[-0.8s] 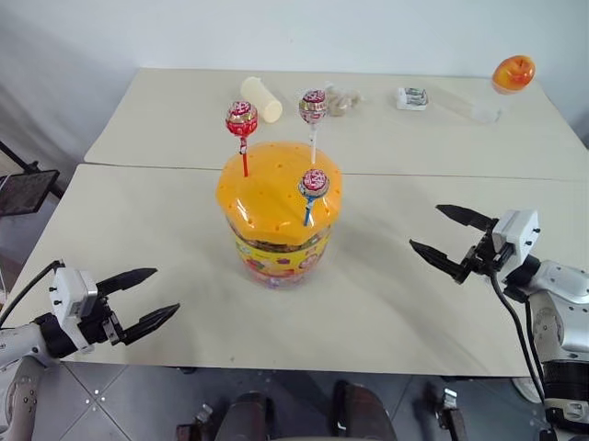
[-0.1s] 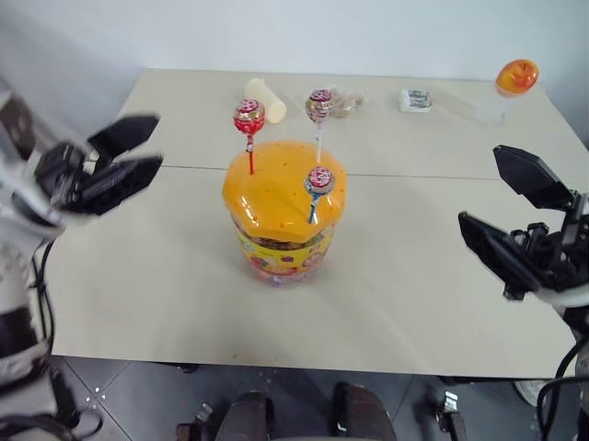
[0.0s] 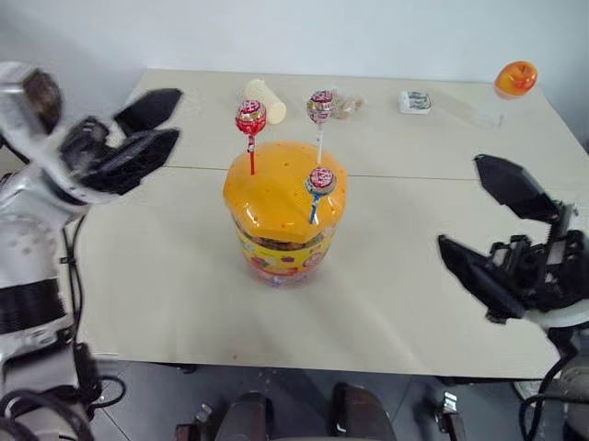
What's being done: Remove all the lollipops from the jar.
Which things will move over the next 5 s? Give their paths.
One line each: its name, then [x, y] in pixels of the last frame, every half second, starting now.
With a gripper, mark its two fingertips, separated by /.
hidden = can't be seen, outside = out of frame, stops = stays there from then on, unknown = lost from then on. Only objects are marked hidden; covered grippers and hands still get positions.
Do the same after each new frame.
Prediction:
red lollipop: [249, 132] [249, 132] [184, 199] [118, 265] hidden hidden hidden hidden [142, 228] stops
blue lollipop: [318, 192] [318, 192] [325, 192] [331, 193] [331, 192] [321, 193] [322, 189] [381, 206] [460, 256] [474, 286] [473, 290]
purple lollipop with white stick: [318, 120] [318, 120] [325, 120] [332, 120] [332, 122] [318, 122] stops
left gripper: [182, 91]/[180, 131] [247, 140]/[248, 165] [182, 205]/[183, 220] [118, 270]/[118, 275] [130, 251]/[130, 266] [167, 188]/[166, 223] [187, 152]/[185, 199] [190, 184]/[185, 235] [200, 227]/[194, 286] [174, 214]/[173, 262] [141, 185]/[141, 219]
right gripper: [474, 157]/[438, 237] [442, 155]/[407, 237] [406, 210]/[397, 293] [371, 264]/[387, 349] [351, 242]/[359, 318] [332, 198]/[325, 265] [320, 179]/[308, 219] [371, 212]/[367, 219] [459, 253]/[452, 263] [424, 203]/[413, 225] [334, 120]/[327, 143]

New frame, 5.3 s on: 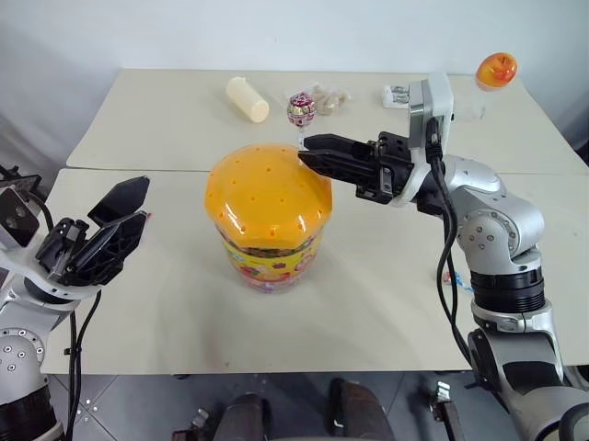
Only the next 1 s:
purple lollipop with white stick: [301, 123] [364, 39] [467, 180]
left gripper: [148, 178]/[147, 214] [175, 156]/[172, 199] [209, 243]/[202, 298]
right gripper: [304, 141]/[298, 154] [351, 79]/[347, 85] [467, 200]/[464, 205]

